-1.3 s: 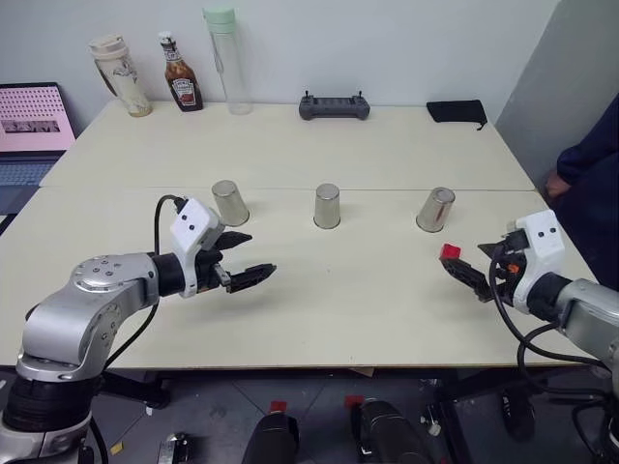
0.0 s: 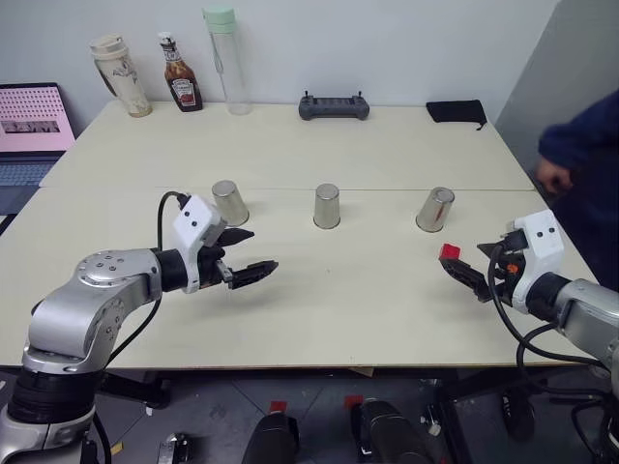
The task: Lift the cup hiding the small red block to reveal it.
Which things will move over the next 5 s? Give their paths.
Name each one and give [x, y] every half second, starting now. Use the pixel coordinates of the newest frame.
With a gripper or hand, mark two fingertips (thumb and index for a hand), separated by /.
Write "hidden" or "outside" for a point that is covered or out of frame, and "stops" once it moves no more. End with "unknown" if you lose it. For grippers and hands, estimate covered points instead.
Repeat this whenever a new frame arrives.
steel cup: [435, 210] [441, 220] [449, 232] [441, 214] [378, 212] [333, 210] [331, 209] stops
steel cup: [327, 206] [327, 206] [327, 206] [332, 208] [394, 209] [441, 208] [446, 208] stops
left gripper: [279, 263]/[254, 234] [279, 263]/[255, 234] [279, 263]/[255, 234] [278, 260]/[255, 230] [277, 260]/[254, 230] [275, 260]/[251, 231] [271, 258]/[247, 228] [269, 256]/[244, 226] [277, 258]/[251, 229] [285, 261]/[258, 232] [284, 259]/[257, 230]
right gripper: [439, 258]/[477, 246] [438, 258]/[476, 245] [437, 258]/[474, 245] [434, 257]/[471, 244] [433, 254]/[469, 242] [431, 255]/[466, 242] [427, 257]/[460, 241] [411, 255]/[442, 236] [361, 236]/[388, 217] [316, 217]/[342, 200] [316, 214]/[339, 198]
hand on the left: [553, 191]/[540, 183] [504, 205]/[481, 199] [471, 240]/[437, 233] [452, 229]/[423, 222] [387, 229]/[361, 222] [347, 228]/[315, 206] outside outside outside outside outside
hand on the right: outside outside outside [320, 203]/[323, 218] [387, 202]/[379, 215] [437, 204]/[423, 215] [517, 187]/[512, 197] outside outside outside outside

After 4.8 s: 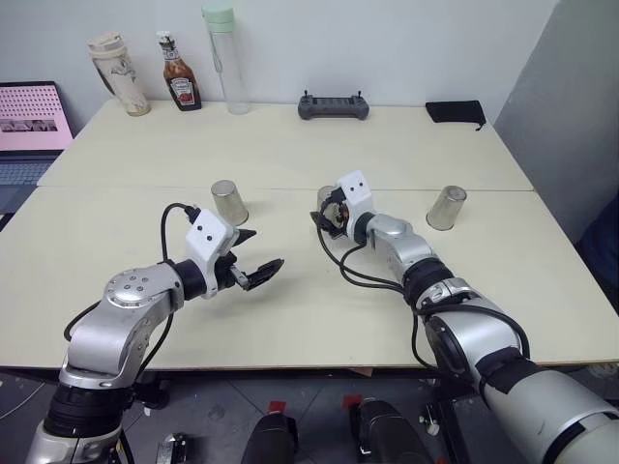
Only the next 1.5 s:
steel cup: [330, 208] [342, 179] [359, 196] [372, 223]
right gripper: [309, 213]/[338, 198] [329, 186]/[352, 171] [346, 200]/[370, 186] [370, 252]/[397, 235]

